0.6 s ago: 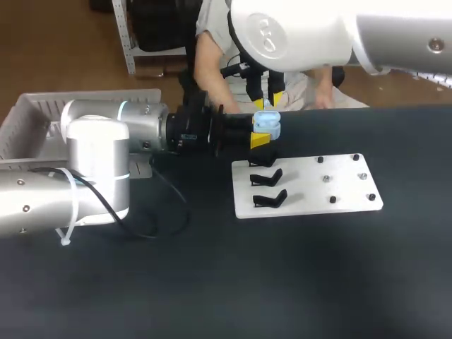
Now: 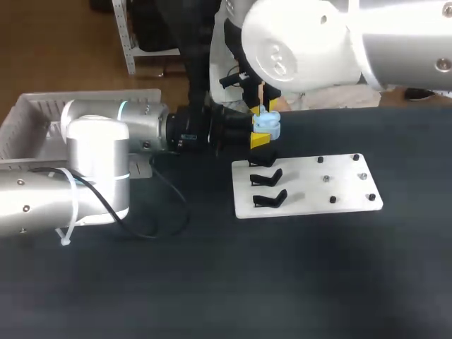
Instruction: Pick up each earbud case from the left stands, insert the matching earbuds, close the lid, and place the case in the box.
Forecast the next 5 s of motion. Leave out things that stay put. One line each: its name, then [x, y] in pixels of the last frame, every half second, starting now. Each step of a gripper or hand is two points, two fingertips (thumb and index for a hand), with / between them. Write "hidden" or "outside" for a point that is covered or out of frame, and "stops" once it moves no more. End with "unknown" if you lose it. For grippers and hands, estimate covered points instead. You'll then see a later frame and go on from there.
light blue earbud: [263, 112] [263, 117] [263, 120] [264, 120] [264, 120] [263, 121] stops
hand on the right: outside outside outside outside outside [316, 107]/[321, 110] outside outside [329, 101]/[337, 105] [340, 105]/[350, 109] [316, 88]/[322, 92]
robot's right gripper: [260, 113]/[268, 110] [262, 120]/[269, 117] [261, 121]/[269, 118] [261, 121]/[269, 118] [261, 120]/[268, 117] [260, 120]/[267, 117] [260, 122]/[267, 119] [260, 123]/[267, 120] [243, 118]/[276, 105] [275, 91]/[320, 90] [277, 112]/[320, 109]

